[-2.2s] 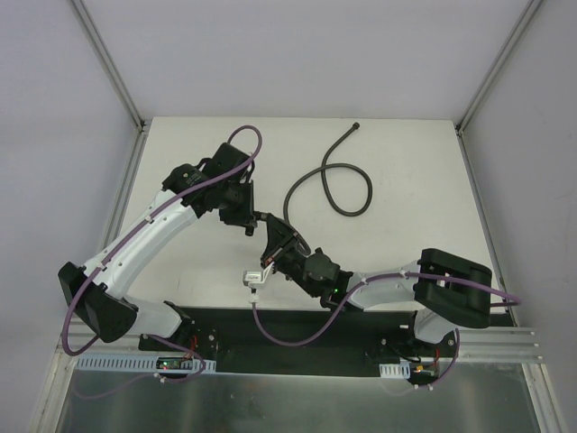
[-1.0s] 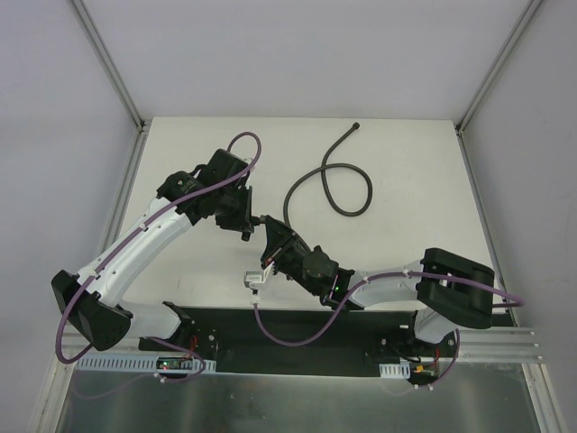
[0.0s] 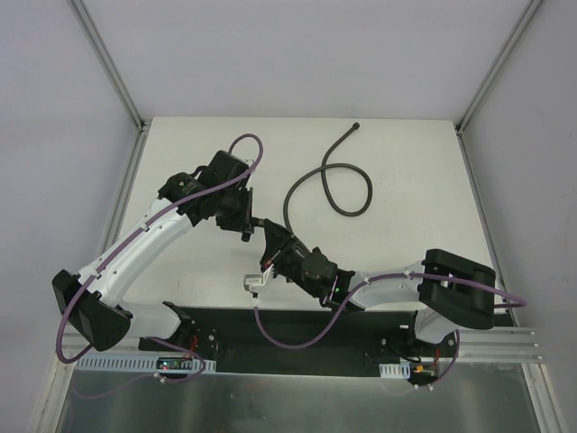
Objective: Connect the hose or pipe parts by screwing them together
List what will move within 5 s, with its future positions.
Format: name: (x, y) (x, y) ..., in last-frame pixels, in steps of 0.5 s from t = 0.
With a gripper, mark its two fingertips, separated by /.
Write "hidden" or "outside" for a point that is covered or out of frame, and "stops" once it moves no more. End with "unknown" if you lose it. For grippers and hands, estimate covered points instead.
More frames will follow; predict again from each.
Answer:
black T-shaped valve fitting: (246, 226) (246, 226) (245, 226) (244, 225) (245, 225) (248, 225) (253, 225) (257, 226) (259, 225) stops
robot's left gripper: (252, 230)/(254, 230) (253, 229)/(255, 229) (252, 231)/(254, 231) (251, 230)/(253, 231) (253, 230)/(255, 230) (255, 231)/(256, 231) (257, 231)/(259, 232) (261, 233)/(263, 234) (262, 232)/(263, 232) (263, 227)/(265, 228) (266, 227)/(268, 228)
robot's right gripper: (264, 225)/(264, 223) (263, 223)/(263, 221) (262, 226)/(262, 224) (261, 226)/(261, 223) (262, 224)/(263, 221) (264, 226)/(266, 222) (268, 228)/(269, 224) (272, 231)/(273, 228) (272, 229)/(273, 227) (275, 224)/(275, 223) (279, 223)/(280, 221)

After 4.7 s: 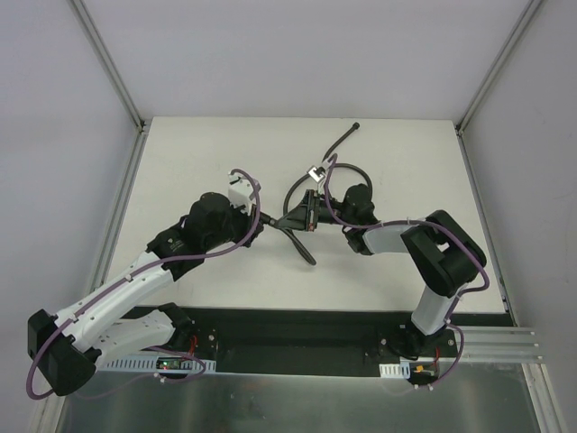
black T-shaped valve fitting: (261, 220) (265, 228) (266, 231) (269, 231) (269, 233) (269, 231) (270, 227) (282, 229) (280, 245) stops
robot's left gripper: (263, 226)/(264, 227) (269, 233)/(270, 234) (269, 235)/(271, 236) (272, 236)/(274, 236) (273, 239)/(275, 240) (271, 236)/(273, 237) (273, 233)/(275, 234) (255, 229)/(277, 236) (257, 237)/(274, 226) (269, 250)/(283, 233) (276, 247)/(283, 235)
robot's right gripper: (275, 222)/(275, 222) (286, 215)/(289, 210) (285, 251)/(296, 219) (285, 253)/(287, 230) (279, 235)/(280, 230) (277, 234)/(279, 227) (278, 233)/(280, 227) (289, 232)/(291, 226) (289, 246)/(290, 239) (288, 244)/(289, 238) (286, 248)/(286, 242)

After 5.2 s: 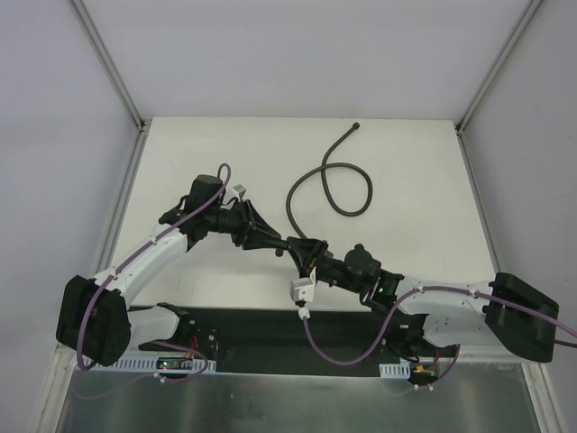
black T-shaped valve fitting: (277, 244) (275, 240) (273, 235) (279, 230) (280, 228) (278, 229) (278, 228) (278, 233) (279, 235) (276, 241) (277, 240)
robot's left gripper: (277, 241)/(280, 236) (276, 234)/(279, 230) (274, 221)/(276, 221) (267, 216)/(276, 216) (260, 223)/(271, 233) (272, 235)/(278, 247) (270, 230)/(274, 236) (259, 219)/(271, 226) (252, 227)/(268, 217) (264, 239)/(275, 224) (268, 246)/(275, 228)
robot's right gripper: (286, 246)/(287, 241) (283, 244)/(284, 237) (281, 238)/(283, 231) (286, 233)/(289, 227) (289, 234)/(291, 228) (287, 236)/(288, 230) (286, 236)/(287, 230) (285, 242)/(285, 236) (289, 245)/(290, 238) (287, 243)/(288, 237) (285, 246)/(286, 240)

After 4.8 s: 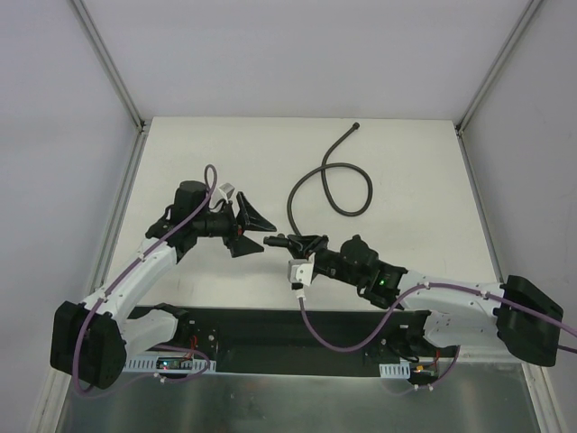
black T-shaped valve fitting: (277, 240) (277, 240) (278, 237) (277, 231) (271, 224) (268, 223) (268, 225) stops
robot's left gripper: (266, 245)/(275, 227) (279, 244)/(283, 234) (284, 240)/(286, 236) (282, 233)/(284, 234) (275, 226)/(278, 226) (276, 225)/(278, 223) (271, 226)/(274, 225) (275, 229)/(277, 231) (276, 229)/(279, 227) (274, 228)/(277, 227) (276, 230)/(278, 232)
robot's right gripper: (287, 244)/(287, 238) (285, 246)/(285, 239) (286, 245)/(288, 238) (284, 244)/(284, 238) (291, 246)/(301, 217) (284, 247)/(291, 224) (277, 229)/(278, 228) (284, 245)/(285, 227) (280, 249)/(288, 223) (278, 232)/(280, 227) (283, 250)/(286, 228)

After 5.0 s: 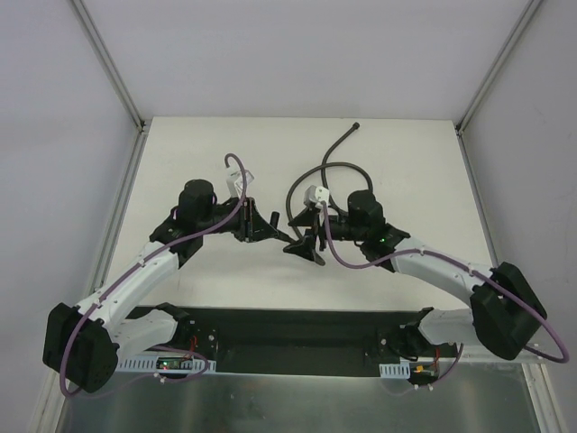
robot's left gripper: (276, 230)/(278, 231) (278, 226)/(280, 224) (275, 225)/(278, 226) (276, 225)/(279, 227) (279, 224)/(281, 222) (276, 220)/(278, 220) (275, 222)/(278, 222) (278, 225)/(280, 223) (278, 225)/(280, 223) (278, 222)/(281, 222) (279, 219)/(281, 216)
robot's right gripper: (283, 249)/(288, 225) (278, 243)/(288, 219) (278, 232)/(280, 227) (285, 247)/(293, 222) (282, 240)/(290, 222) (281, 226)/(283, 222) (291, 236)/(301, 211) (284, 239)/(294, 218) (285, 229)/(287, 226) (292, 238)/(302, 215) (281, 241)/(292, 218)

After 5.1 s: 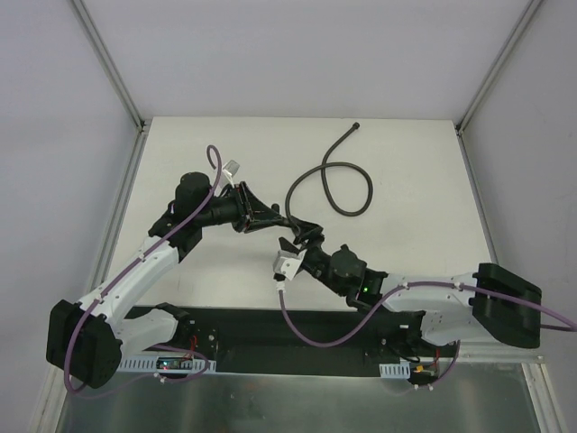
dark flexible hose: (327, 190) (327, 190) (327, 192) (327, 191) (328, 191) (329, 192) (326, 191) (320, 189) (316, 183) stops
black T-shaped valve fitting: (272, 216) (271, 218) (271, 221) (271, 221) (272, 223) (277, 222) (268, 220) (241, 212) (222, 208) (220, 216) (220, 216)
robot's left gripper: (279, 219)/(281, 216) (277, 222)/(279, 220) (276, 222)/(279, 223) (278, 221)/(280, 219) (276, 226)/(279, 224) (283, 228)/(285, 229) (279, 226)/(281, 228) (243, 213)/(246, 211) (230, 207)/(233, 205) (208, 218)/(226, 207) (219, 204)/(240, 206)
robot's right gripper: (280, 237)/(288, 218) (280, 224)/(281, 220) (284, 237)/(288, 218) (279, 242)/(288, 218) (279, 228)/(281, 223) (284, 238)/(284, 233) (296, 232)/(309, 204) (322, 244)/(344, 227) (333, 252)/(358, 239) (346, 249)/(375, 243) (358, 241)/(388, 236)

